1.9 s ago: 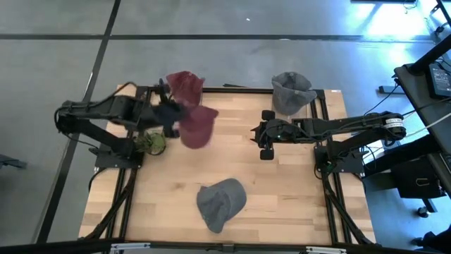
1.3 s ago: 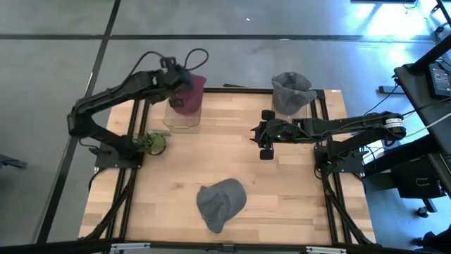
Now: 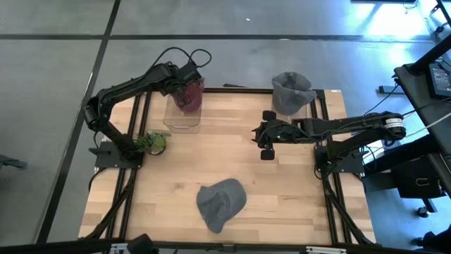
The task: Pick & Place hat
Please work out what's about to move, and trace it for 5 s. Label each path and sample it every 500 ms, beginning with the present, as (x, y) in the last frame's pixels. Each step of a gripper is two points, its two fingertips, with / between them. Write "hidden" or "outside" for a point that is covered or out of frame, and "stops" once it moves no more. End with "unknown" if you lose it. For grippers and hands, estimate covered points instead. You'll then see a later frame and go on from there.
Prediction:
gray cap: (221, 203) (221, 203) (221, 203) (221, 203) (221, 203) (221, 203) (221, 203) (221, 203) (220, 201) (224, 194) (230, 185)
robot's left gripper: (177, 85)/(178, 86) (169, 75)/(174, 82) (174, 87)/(179, 95) (199, 141)/(200, 149) (211, 182)/(210, 191) (214, 189)/(212, 199) (211, 194)/(207, 205) (208, 188)/(208, 199) (209, 188)/(210, 199) (212, 188)/(212, 188) (227, 174)/(227, 174)
robot's right gripper: (252, 139)/(253, 132) (252, 139)/(253, 132) (252, 139)/(253, 132) (252, 156)/(251, 149) (246, 171)/(245, 163) (241, 176)/(239, 169) (241, 177)/(240, 170) (241, 177)/(240, 170) (241, 177)/(240, 170) (242, 177)/(241, 170) (237, 177)/(237, 169)

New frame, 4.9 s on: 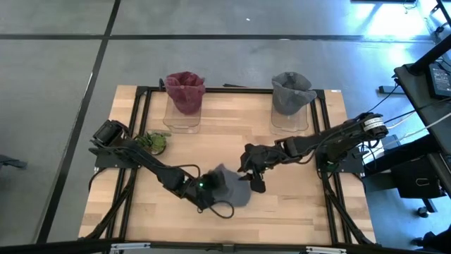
gray cap: (229, 186) (232, 178) (235, 170) (234, 171) (238, 173) (238, 165) (239, 163) (240, 162) (238, 158) stops
robot's left gripper: (223, 178)/(223, 178) (232, 174)/(232, 174) (232, 170)/(232, 170) (233, 171)/(232, 171) (224, 165)/(221, 168) (208, 148)/(208, 159) (213, 152)/(212, 163) (212, 146)/(213, 157) (214, 152)/(213, 163) (214, 153)/(213, 161) (216, 153)/(216, 153)
robot's right gripper: (239, 179)/(238, 172) (235, 170)/(235, 162) (240, 180)/(238, 173) (239, 177)/(239, 176) (242, 177)/(242, 176) (249, 169)/(249, 168) (254, 171)/(254, 169) (253, 168)/(253, 167) (251, 166)/(251, 164) (245, 169)/(244, 168) (250, 170)/(249, 167)

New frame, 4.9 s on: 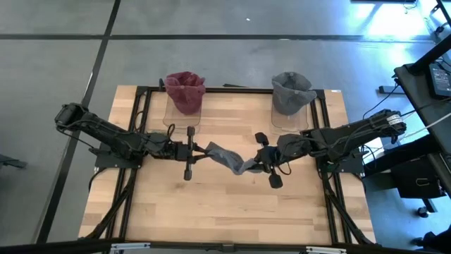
gray cap: (233, 160) (243, 158) (249, 159) (251, 163) (256, 157) (263, 143) (278, 121) (289, 107) stops
robot's left gripper: (215, 154)/(215, 154) (229, 149)/(229, 149) (252, 153)/(252, 153) (254, 154)/(254, 154) (254, 155)/(254, 155) (246, 148)/(246, 153) (225, 142)/(225, 147) stops
robot's right gripper: (247, 170)/(246, 167) (265, 149)/(267, 138) (263, 157)/(262, 145) (261, 159)/(260, 149) (263, 153)/(263, 152) (273, 135)/(273, 134) (290, 109)/(290, 108) (303, 98)/(304, 98) (296, 100)/(296, 100) (299, 101)/(300, 100) (299, 99)/(300, 98)

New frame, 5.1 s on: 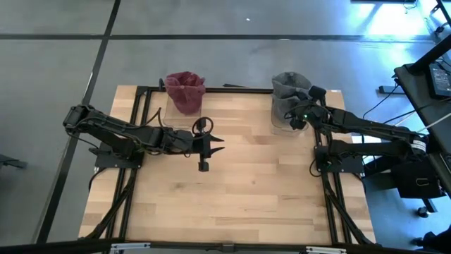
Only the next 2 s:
robot's left gripper: (224, 141)/(224, 147) (219, 135)/(219, 141) (188, 127)/(189, 132) (175, 134)/(175, 139) (177, 138)/(177, 143)
robot's right gripper: (298, 100)/(300, 97) (298, 102)/(304, 93) (280, 146)/(280, 135) (277, 159)/(276, 149) (282, 160)/(280, 149)

